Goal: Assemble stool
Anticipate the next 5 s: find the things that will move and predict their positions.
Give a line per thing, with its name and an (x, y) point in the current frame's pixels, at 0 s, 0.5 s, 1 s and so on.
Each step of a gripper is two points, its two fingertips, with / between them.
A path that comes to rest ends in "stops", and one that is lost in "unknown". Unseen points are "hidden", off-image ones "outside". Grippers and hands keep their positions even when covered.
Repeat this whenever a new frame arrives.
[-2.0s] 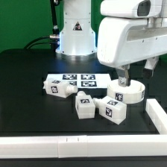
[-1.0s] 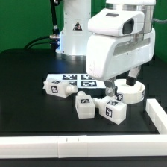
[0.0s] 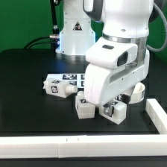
white stool leg: (111, 109) (95, 92) (79, 76) (74, 74) (50, 82) (38, 96) (35, 101) (35, 102) stops
white stool leg: (85, 105) (81, 106) (76, 107) stops
gripper: (111, 113)/(123, 104) (118, 103)/(126, 98) (83, 73)/(91, 68) (74, 75)/(83, 70) (47, 83)/(59, 79) (34, 97)/(47, 92) (30, 102)/(42, 97) (40, 88)/(66, 80) (68, 82)/(93, 75) (84, 81)/(110, 78) (88, 82)/(114, 79)

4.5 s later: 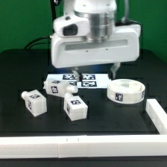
round white stool seat: (126, 91) (126, 91) (126, 91) (125, 91) (121, 91) (114, 94) (111, 99) (112, 106) (119, 114) (130, 124) (135, 126)
gripper: (84, 81)/(110, 78) (88, 82)/(114, 79) (99, 88)/(123, 87) (97, 92)/(120, 90) (103, 91)/(113, 91) (92, 91)/(93, 91) (96, 92)/(97, 93) (91, 98)/(92, 98) (99, 118)/(101, 118) (106, 121)/(108, 121) (110, 121)/(112, 121)

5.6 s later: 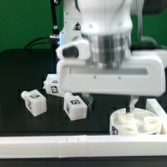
white stool leg: (75, 107) (75, 107) (75, 107) (75, 107) (75, 107) (75, 107) (75, 107) hidden (83, 92) (103, 89) (122, 86)
gripper: (97, 108)/(126, 110) (93, 107)/(125, 105) (80, 108)/(109, 102) (63, 110)/(94, 106) (67, 108)/(97, 104) (61, 108)/(90, 105) (62, 109)/(90, 108) (68, 108)/(84, 108) (75, 88)/(91, 87) (82, 86)/(99, 87) (111, 74)/(129, 73)

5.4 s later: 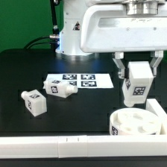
white stool leg: (137, 83) (136, 88) (135, 92) (134, 97) (134, 103) (132, 107) (129, 108) (130, 109) (130, 109) (131, 108) (136, 109)
round white stool seat: (135, 125) (135, 125) (135, 125) (135, 125) (135, 125) (130, 123) (129, 124) (129, 124) (129, 124) (131, 124) (133, 124)
gripper: (129, 77)/(148, 77) (129, 79)/(148, 78) (125, 85)/(144, 84) (120, 91)/(138, 90) (123, 97)/(141, 96) (121, 100)/(138, 99) (113, 101)/(146, 99) (113, 102)/(149, 99) (114, 103)/(150, 99) (118, 102)/(146, 100) (127, 101)/(144, 103)

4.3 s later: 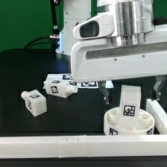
white stool leg: (130, 109) (133, 108) (141, 110) (148, 112) (152, 115) (152, 114) (151, 114) (151, 114) (152, 114) (153, 114) (149, 112)
round white stool seat: (129, 124) (133, 123) (135, 125) (136, 125) (136, 126) (136, 126) (136, 126) (136, 126) (136, 126) (136, 126) (132, 124)
gripper: (114, 102)/(149, 99) (124, 101)/(142, 101) (136, 101)/(148, 105) (142, 100)/(147, 107) (142, 99)/(148, 110) (134, 97)/(163, 101) (142, 95)/outside (141, 101)/outside (146, 105)/(162, 91) (157, 114)/(158, 97) (153, 109)/(157, 101)

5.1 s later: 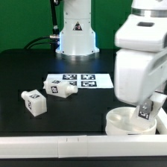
white stool leg: (148, 112) (149, 112) (147, 114) (146, 114) (146, 114) (146, 114) (147, 114) (149, 114) stops
round white stool seat: (131, 124) (135, 123) (136, 125) stops
gripper: (148, 109)/(155, 102) (142, 110)/(158, 106) (140, 108)/(160, 109) (137, 106)/(153, 110) (139, 105)/(150, 111) (129, 90)/(164, 93) (129, 95)/(164, 90) (134, 98)/(160, 87) (146, 105)/(153, 91) (163, 108)/(149, 93) (163, 113)/(143, 98)

